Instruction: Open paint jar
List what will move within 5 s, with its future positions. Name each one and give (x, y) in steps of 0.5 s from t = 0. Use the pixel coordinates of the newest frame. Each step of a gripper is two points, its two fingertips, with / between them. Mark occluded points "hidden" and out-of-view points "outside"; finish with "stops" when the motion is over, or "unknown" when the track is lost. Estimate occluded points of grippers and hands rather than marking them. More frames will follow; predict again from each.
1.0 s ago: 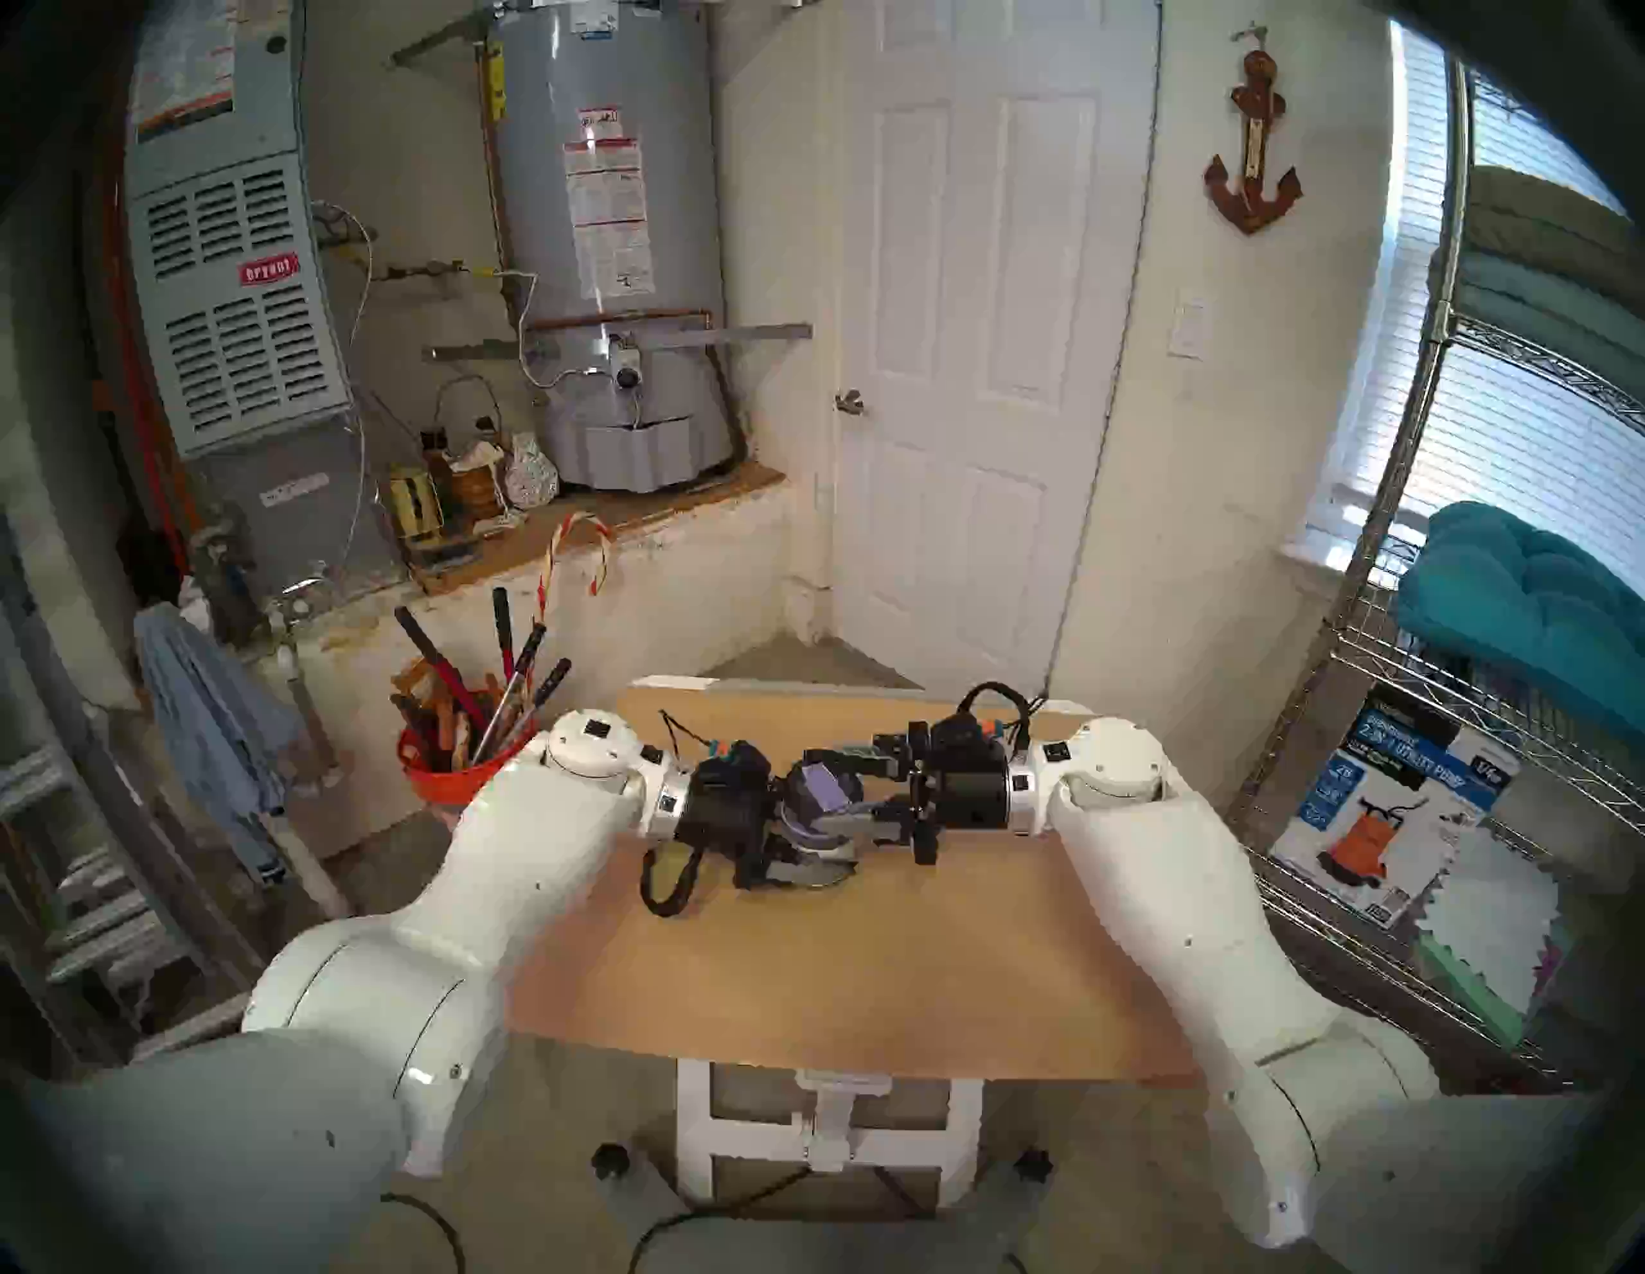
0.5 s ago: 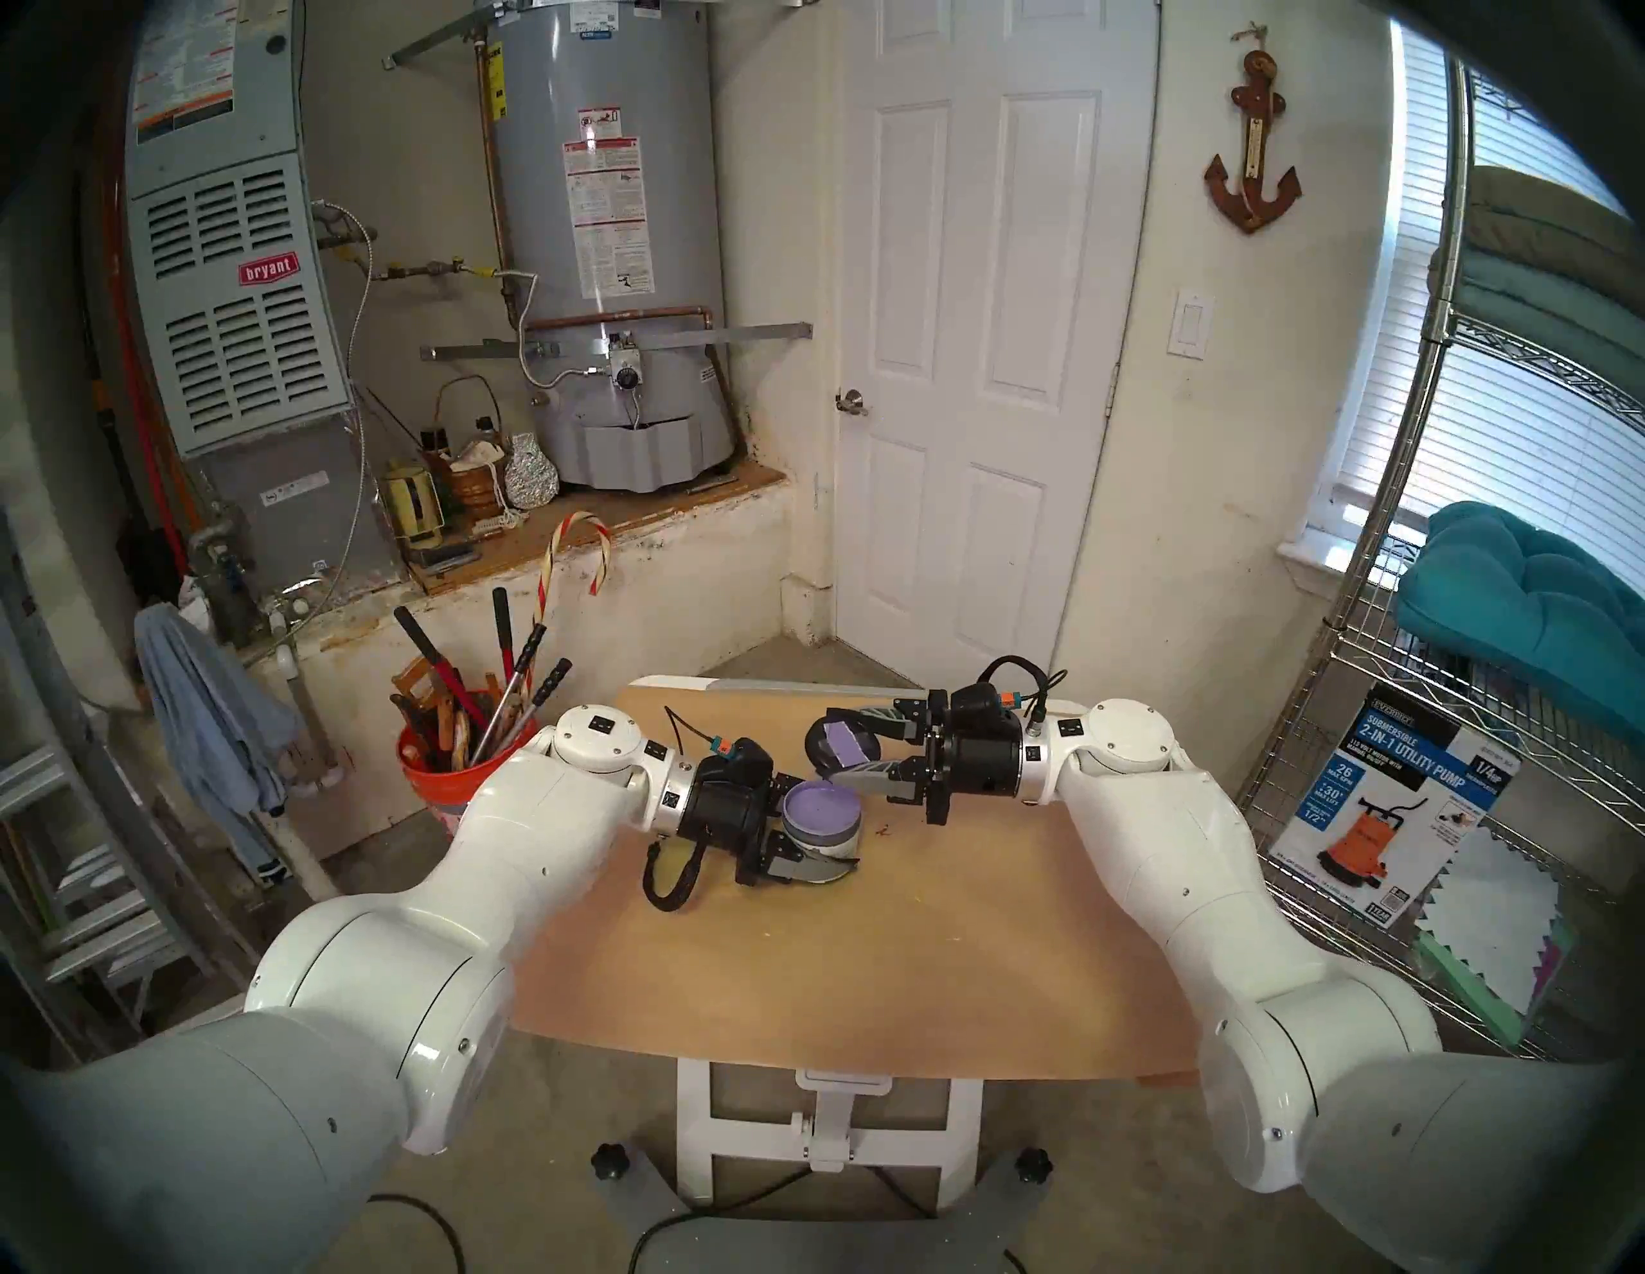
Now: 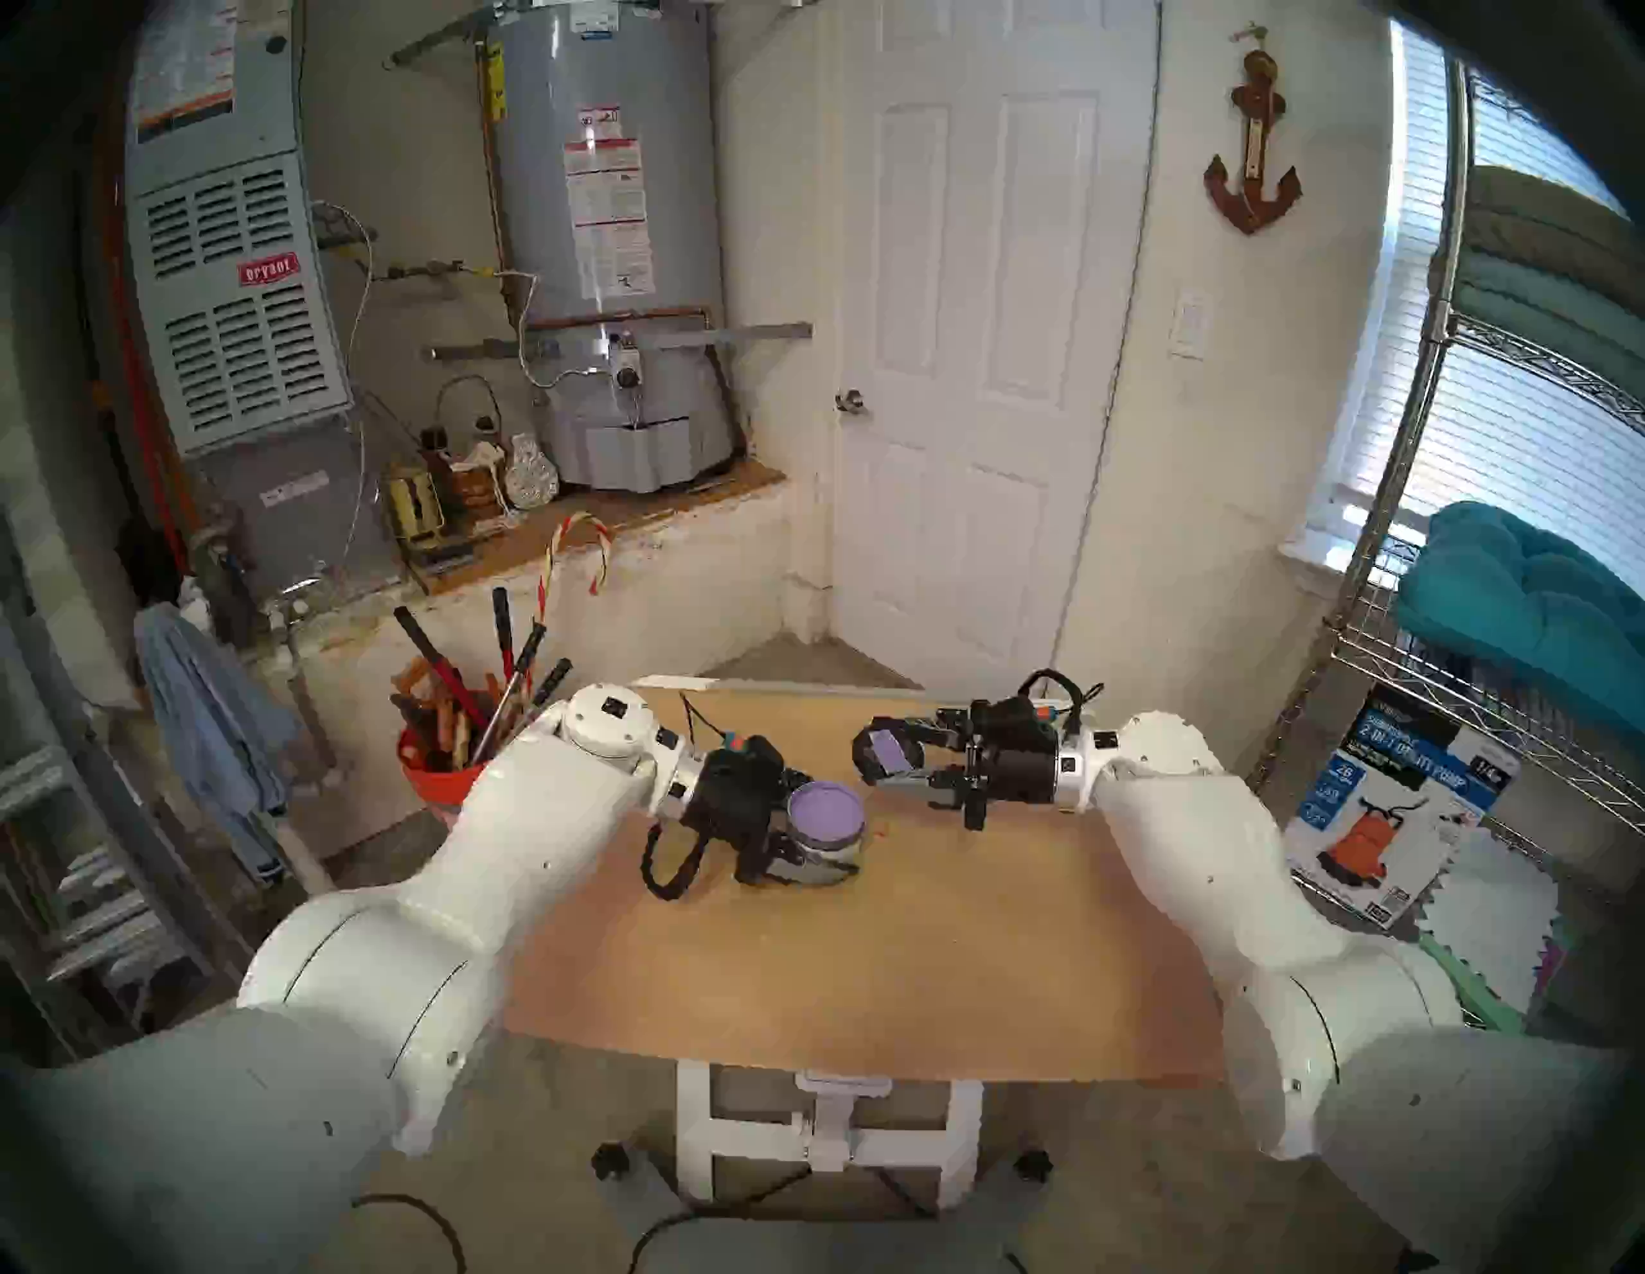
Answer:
jar of purple paint: (825, 830) (823, 832) (820, 832) (820, 833) (820, 835) (819, 835) (815, 839) (813, 843) (811, 846) (808, 853) (807, 859)
black lid with purple swatch: (887, 755) (900, 764) (902, 772) (903, 774) (905, 776) (907, 781) (903, 804) stops
robot's left gripper: (853, 828)/(851, 867) (851, 830)/(849, 870) (849, 830)/(848, 869) (849, 831)/(847, 870) (842, 836)/(840, 888) (842, 834)/(839, 892) (835, 837)/(833, 895) (829, 838)/(828, 897) (818, 835)/(817, 893) (804, 835)/(803, 894) (788, 843)/(787, 904)
robot's right gripper: (878, 733)/(872, 767) (893, 742)/(888, 775) (894, 750)/(889, 784) (895, 754)/(890, 787) (896, 755)/(890, 788) (899, 758)/(893, 791) (894, 785)/(888, 820) (897, 773)/(886, 830) (906, 763)/(893, 821) stops

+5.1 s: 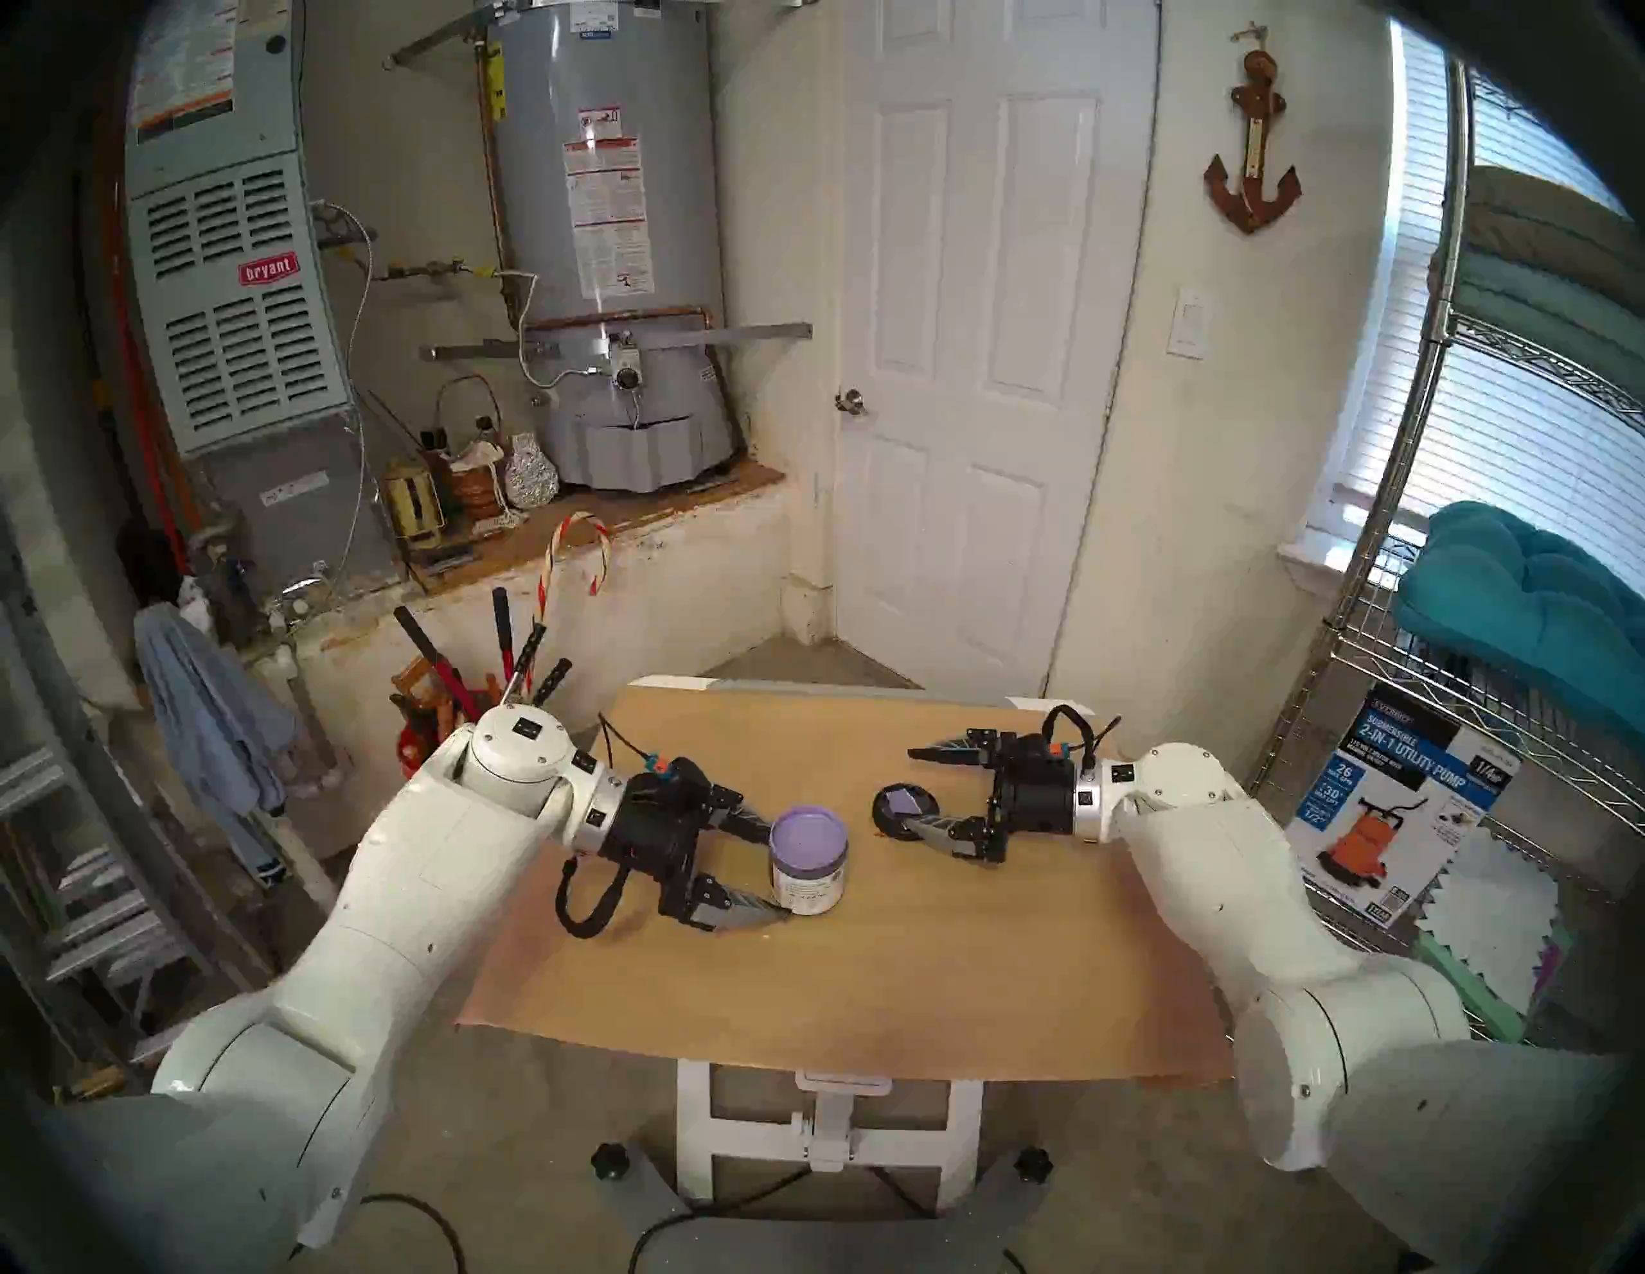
robot's left gripper: (783, 846)/(782, 907) (766, 855)/(765, 917) (741, 841)/(742, 907) (704, 797)/(719, 861) (675, 696)/(713, 750) (699, 619)/(752, 664) (668, 576)/(734, 608) (636, 576)/(710, 599) (608, 560)/(687, 569) (628, 565)/(704, 579) (631, 568)/(707, 584)
robot's right gripper: (913, 755)/(900, 813) (916, 753)/(903, 811) (922, 745)/(907, 801) (934, 725)/(914, 780) (963, 681)/(929, 725) (1012, 609)/(964, 635) (1061, 595)/(1004, 607) (1081, 610)/(1018, 614) (1093, 620)/(1026, 621) stops

